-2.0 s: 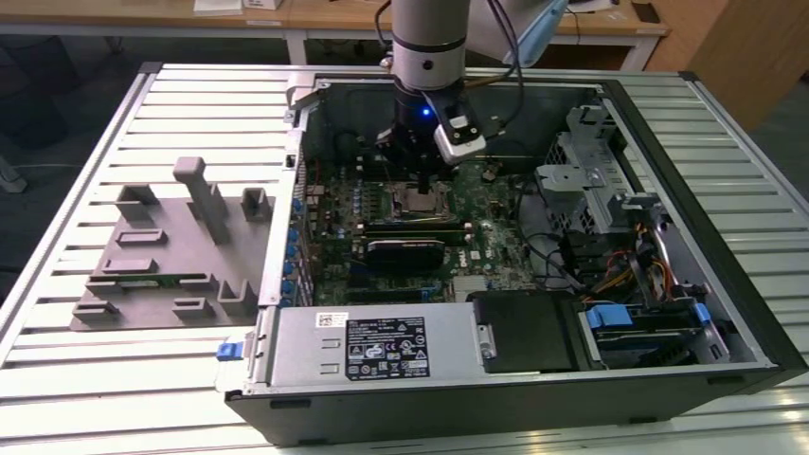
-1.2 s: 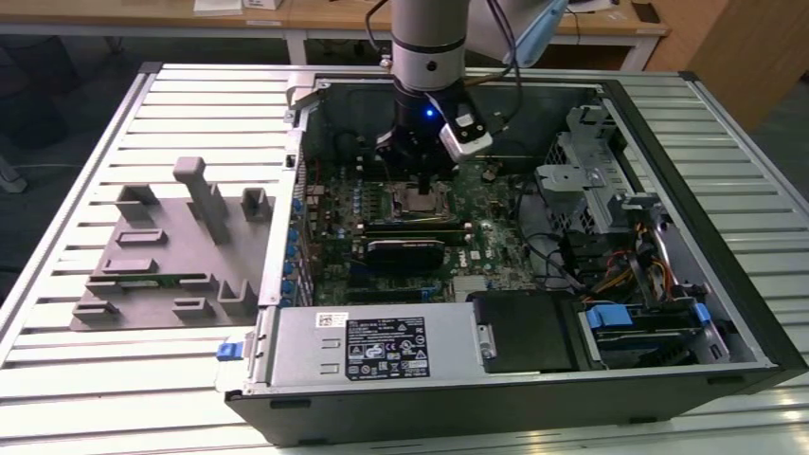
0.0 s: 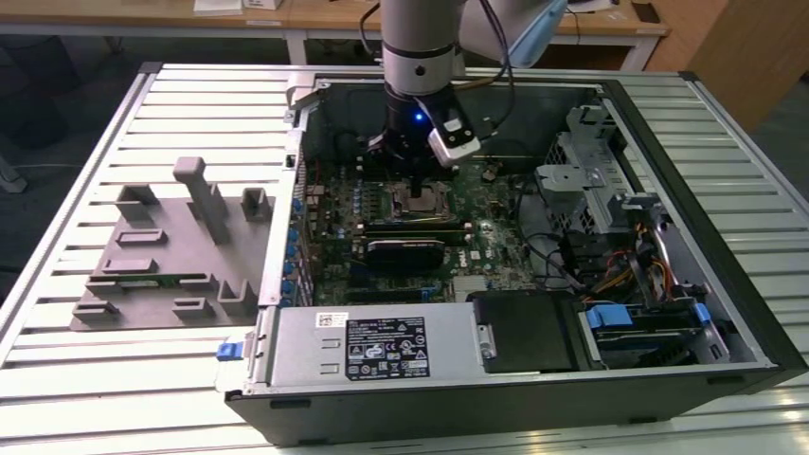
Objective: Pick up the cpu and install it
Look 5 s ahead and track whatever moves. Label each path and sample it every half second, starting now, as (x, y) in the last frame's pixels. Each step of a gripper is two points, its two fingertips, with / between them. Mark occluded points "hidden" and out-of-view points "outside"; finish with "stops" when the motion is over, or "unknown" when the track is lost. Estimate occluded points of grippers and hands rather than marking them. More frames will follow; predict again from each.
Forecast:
gripper: (416, 194)/(415, 194) (411, 195)/(411, 195) (406, 196)/(406, 196) (403, 198)/(403, 198) stops

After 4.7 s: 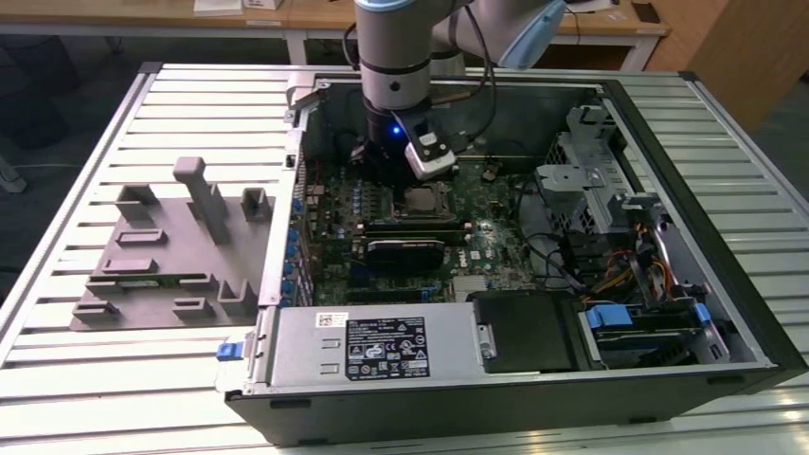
gripper: (400, 203)/(399, 203) (400, 203)/(399, 203) (400, 203)/(399, 203) (400, 202)/(399, 202) (400, 201)/(399, 201) (400, 197)/(400, 197) (400, 193)/(400, 193) (401, 189)/(400, 189) (401, 186)/(400, 186) (404, 186)/(404, 186) (412, 186)/(412, 186)

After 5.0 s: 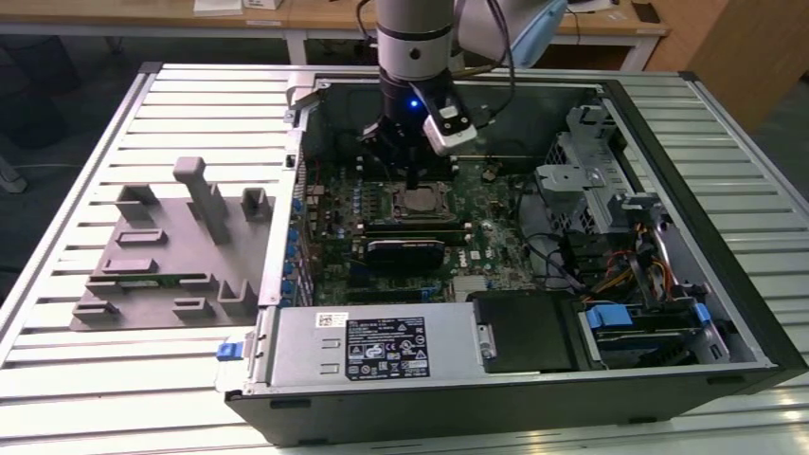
gripper: (412, 186)/(412, 186) (420, 186)/(420, 186) (424, 186)/(424, 186) (425, 186)/(424, 186) (425, 186)/(424, 186) (422, 186)/(422, 186) (415, 186)/(414, 186) (406, 186)/(405, 186) (397, 186)/(397, 186) (390, 186)/(389, 186) (383, 186)/(383, 186)

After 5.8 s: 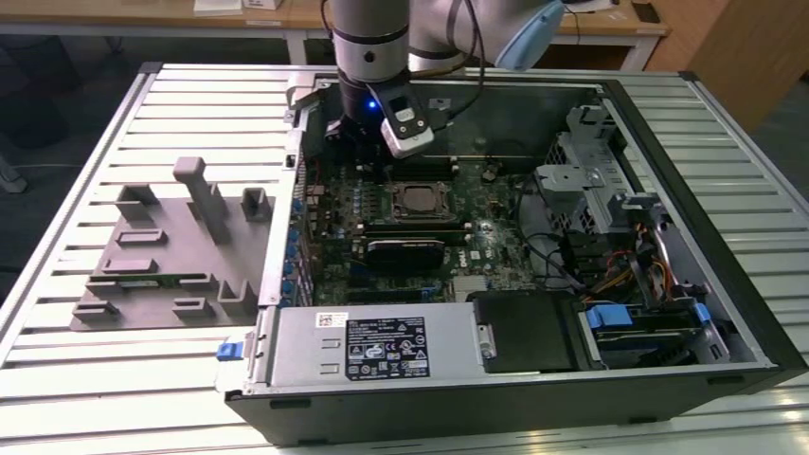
gripper: (380, 180)/(380, 180) (379, 177)/(378, 177) (375, 174)/(375, 174) (374, 170)/(373, 170) (374, 168)/(373, 168) (374, 165)/(373, 165) (374, 162)/(373, 162) (374, 158)/(373, 158) stops

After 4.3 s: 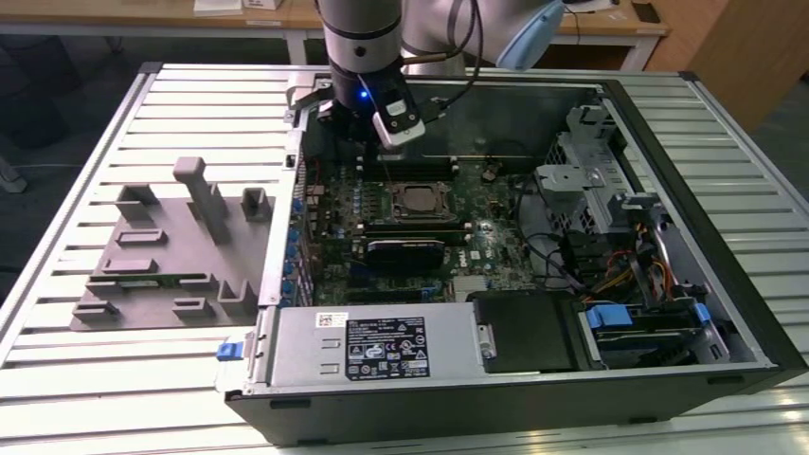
metal CPU socket lever: (386, 171) (386, 171) (387, 170) (392, 169) (396, 168) (401, 169) (407, 171) (412, 173) stops
gripper: (374, 155)/(373, 155) (374, 155)/(373, 155) (374, 154)/(374, 154) (378, 154)/(378, 154) (391, 154)/(390, 154) (398, 154)/(397, 154) (398, 154)/(397, 154) (399, 155)/(399, 155) (405, 156)/(404, 156) stops

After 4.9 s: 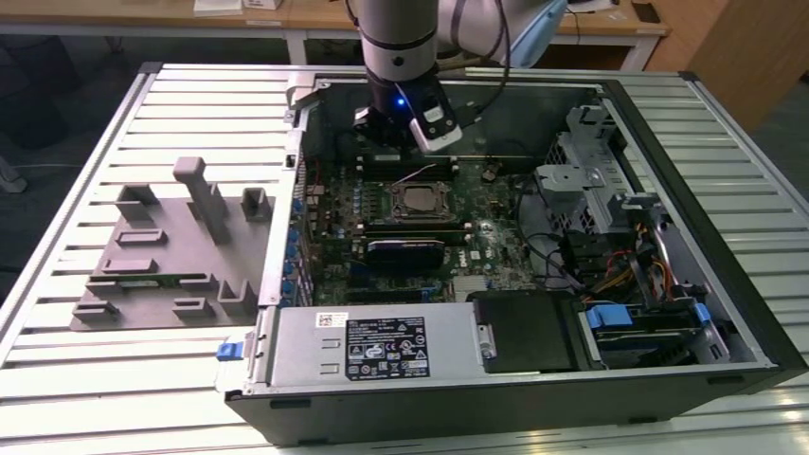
gripper: (407, 160)/(406, 160) (407, 161)/(407, 161) (409, 163)/(409, 163) (411, 165)/(411, 165) (413, 166)/(412, 166) (413, 167)/(413, 167) (415, 167)/(415, 167) (419, 168)/(418, 168) stops

